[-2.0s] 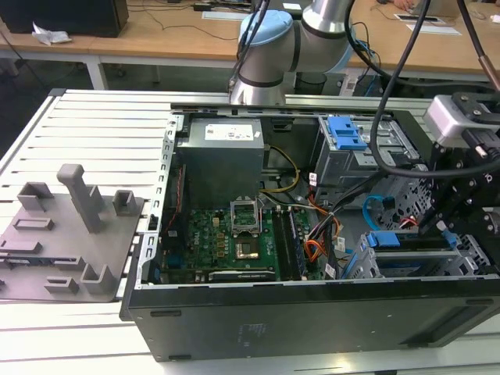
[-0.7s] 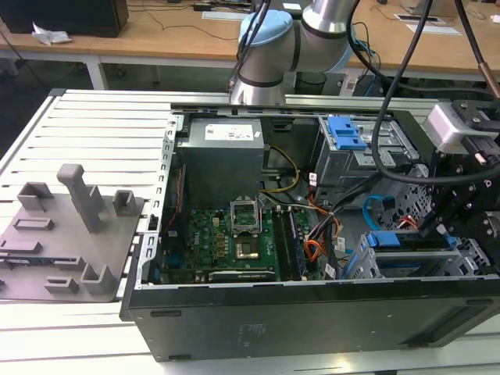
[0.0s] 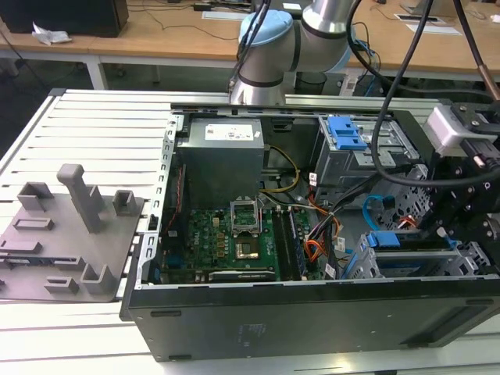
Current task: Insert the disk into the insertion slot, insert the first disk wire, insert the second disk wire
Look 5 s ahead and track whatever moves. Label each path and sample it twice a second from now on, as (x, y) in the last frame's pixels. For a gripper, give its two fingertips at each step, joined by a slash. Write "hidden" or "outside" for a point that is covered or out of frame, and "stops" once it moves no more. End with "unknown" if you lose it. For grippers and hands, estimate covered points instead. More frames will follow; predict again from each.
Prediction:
gripper: (427, 225)/(432, 235) (443, 205)/(449, 216) (444, 204)/(450, 214) (447, 208)/(447, 209) (447, 208)/(447, 209) (445, 208)/(446, 209) (440, 209)/(440, 210) (433, 211)/(434, 212) (429, 212)/(429, 213) stops

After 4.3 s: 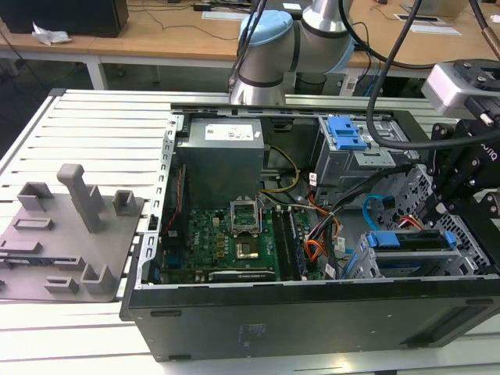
gripper: (429, 212)/(429, 213) (429, 212)/(429, 213) (429, 212)/(429, 213) (427, 209)/(431, 217) (424, 204)/(429, 214) (420, 197)/(424, 206) (418, 195)/(424, 204) (417, 196)/(424, 205) (417, 197)/(424, 205) (413, 194)/(420, 202) (402, 189)/(409, 197)

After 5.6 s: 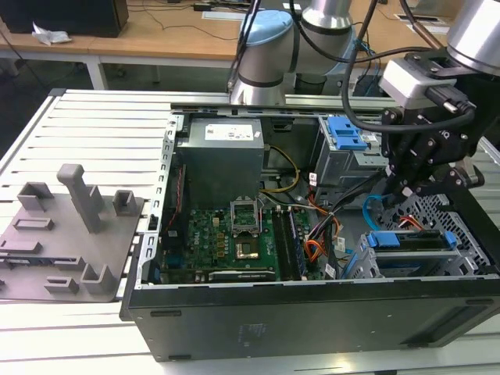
gripper: (390, 191)/(396, 199) (385, 197)/(392, 205) (383, 201)/(390, 209) (385, 203)/(388, 206) (385, 203)/(388, 207) (388, 208)/(391, 212) (393, 217)/(396, 221) stops

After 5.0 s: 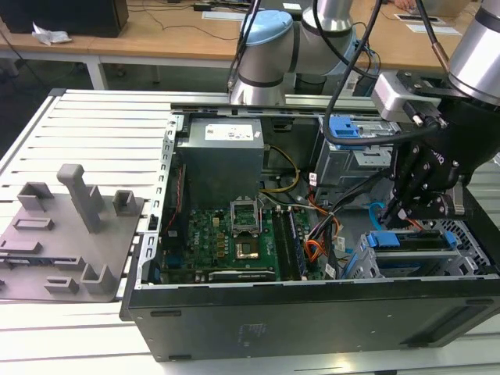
blue SATA cable: (379, 214) (379, 214) (381, 214) (388, 214) (391, 214) stops
gripper: (393, 217)/(395, 221) (393, 217)/(395, 220) (399, 217)/(401, 220) (408, 220)/(410, 224) (412, 221)/(414, 225) (414, 223)/(416, 227) (415, 225)/(417, 229) (416, 227)/(418, 230) (415, 229)/(417, 233) (414, 227)/(418, 235) (421, 217)/(426, 226)

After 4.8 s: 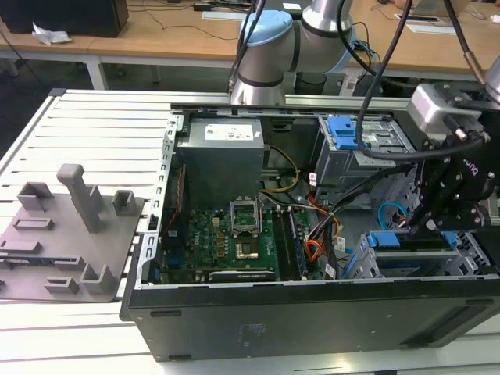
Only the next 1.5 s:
gripper: (418, 222)/(422, 231) (427, 214)/(429, 216) (424, 212)/(424, 212) (418, 211)/(418, 212)

